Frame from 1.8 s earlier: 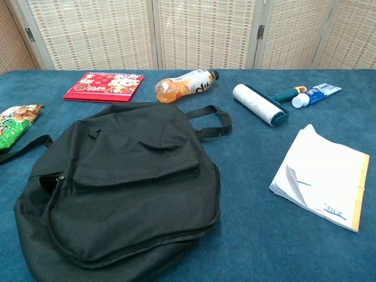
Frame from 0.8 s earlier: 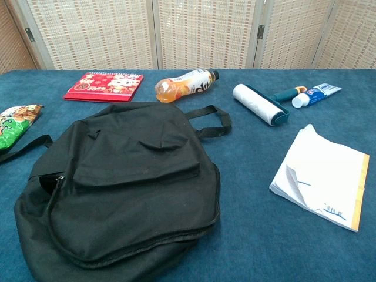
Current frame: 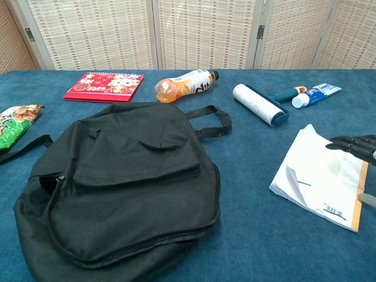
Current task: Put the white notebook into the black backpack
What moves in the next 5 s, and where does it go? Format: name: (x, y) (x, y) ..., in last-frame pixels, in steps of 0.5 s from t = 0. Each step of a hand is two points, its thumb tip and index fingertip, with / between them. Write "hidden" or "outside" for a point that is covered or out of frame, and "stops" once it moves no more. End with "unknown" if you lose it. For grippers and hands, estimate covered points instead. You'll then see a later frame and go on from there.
white notebook: (324, 177) (324, 177) (321, 176) (319, 175) (311, 168) (295, 152) (283, 145) (277, 142) (277, 143) (284, 140) (298, 116)
right hand: (358, 196)/(326, 146) (363, 198)/(329, 152) (360, 198)/(324, 154) (356, 198)/(319, 154) (346, 186)/(310, 147) (326, 161)/(295, 130) (308, 155)/(281, 121) (297, 154)/(279, 129) (297, 157)/(292, 143) (306, 151)/(307, 144) (327, 116)/(329, 110)

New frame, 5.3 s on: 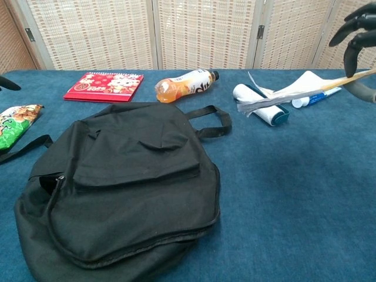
white notebook: (307, 90) (317, 68) (319, 69) (318, 75) (318, 77) (315, 70) (283, 78) (192, 139) (119, 186) (78, 207) (98, 201)
black backpack: (117, 191) (117, 191) (118, 191) (119, 191) (119, 190) (117, 190) (116, 182) (117, 175) (117, 173) stops
left hand: (0, 144)/(20, 89) (24, 207)/(82, 146) (53, 238)/(115, 183) (79, 237)/(123, 194) (95, 212)/(114, 193) (99, 176)/(109, 162) (103, 128)/(107, 113) (106, 102)/(106, 92) (104, 100)/(104, 92) (99, 100)/(100, 92) (94, 100)/(96, 91)
right hand: (344, 83)/(349, 76) outside outside (374, 60)/(375, 50) (373, 61)/(375, 51) outside outside (248, 137)/(246, 122) (202, 155)/(200, 142) (124, 184)/(124, 175) (133, 181)/(134, 175)

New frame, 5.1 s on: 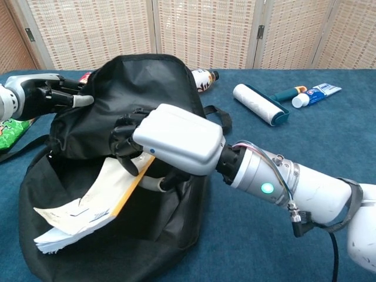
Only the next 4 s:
white notebook: (101, 200) (115, 188) (131, 186) (143, 187) (144, 188) (145, 189) hidden hidden hidden
black backpack: (116, 172) (116, 172) (116, 171) (116, 172) (116, 175) (116, 189) (119, 190) stops
left hand: (93, 100)/(95, 91) (92, 98)/(94, 90) (94, 95)/(95, 88) (96, 96)/(96, 89) (97, 107)/(99, 96) (77, 151)/(87, 126) (29, 133)/(56, 88) (0, 118)/(14, 69) outside
right hand: (135, 180)/(136, 175) (150, 173)/(151, 168) (171, 172)/(161, 166) (181, 169)/(125, 138) (195, 162)/(133, 112) (255, 130)/(200, 47) (301, 111)/(261, 23) (338, 112)/(307, 35) outside

